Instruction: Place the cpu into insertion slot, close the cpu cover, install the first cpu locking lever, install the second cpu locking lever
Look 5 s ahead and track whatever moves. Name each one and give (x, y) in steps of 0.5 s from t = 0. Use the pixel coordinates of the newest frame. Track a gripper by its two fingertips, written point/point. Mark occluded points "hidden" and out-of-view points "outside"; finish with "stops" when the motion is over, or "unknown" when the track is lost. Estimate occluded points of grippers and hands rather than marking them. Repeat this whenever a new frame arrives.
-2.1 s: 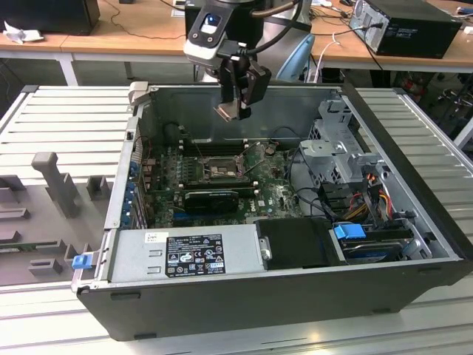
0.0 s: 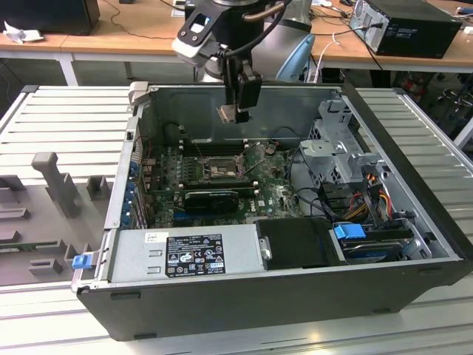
silver square CPU: (233, 112) (233, 114) (233, 115) (233, 117) (233, 118) (233, 122) (233, 123) (233, 124) (233, 126) stops
gripper: (241, 123)/(233, 108) (240, 125)/(233, 109) (240, 126)/(233, 111) (240, 127)/(233, 112) (240, 129)/(233, 114) (240, 132)/(232, 117) (240, 133)/(232, 118) (239, 134)/(233, 119) (239, 136)/(233, 120) stops

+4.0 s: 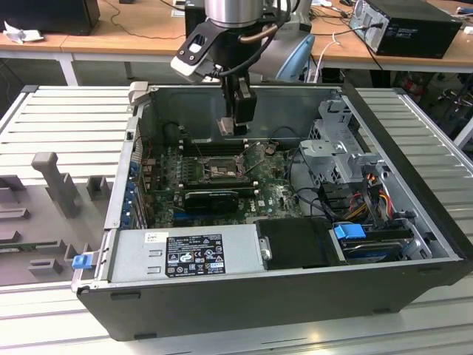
silver square CPU: (233, 126) (233, 127) (233, 129) (233, 131) (232, 134) (232, 137) (231, 140) (231, 143) (231, 147) (231, 151) (231, 155)
gripper: (239, 136)/(233, 120) (238, 137)/(234, 121) (238, 138)/(234, 123) (237, 142)/(234, 126) (237, 146)/(234, 130) (237, 148)/(234, 132) (236, 151)/(233, 135) (236, 152)/(233, 136) (236, 154)/(233, 139) (235, 160)/(233, 144) (235, 165)/(232, 149)

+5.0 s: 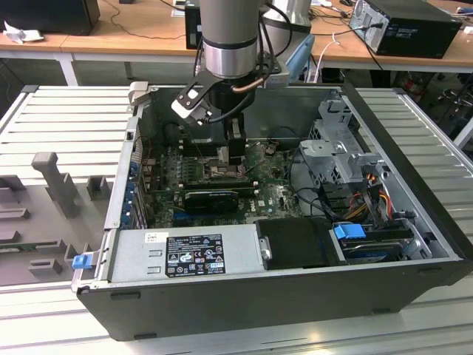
silver square CPU: (231, 155) (229, 158) (227, 161) (225, 163) (225, 163) (224, 164) (223, 165) stops
gripper: (235, 165)/(232, 149) (233, 168)/(231, 152) (229, 171)/(227, 156) (228, 174)/(226, 158) (227, 174)/(225, 159) (227, 174)/(225, 159) (225, 175)/(224, 160) stops

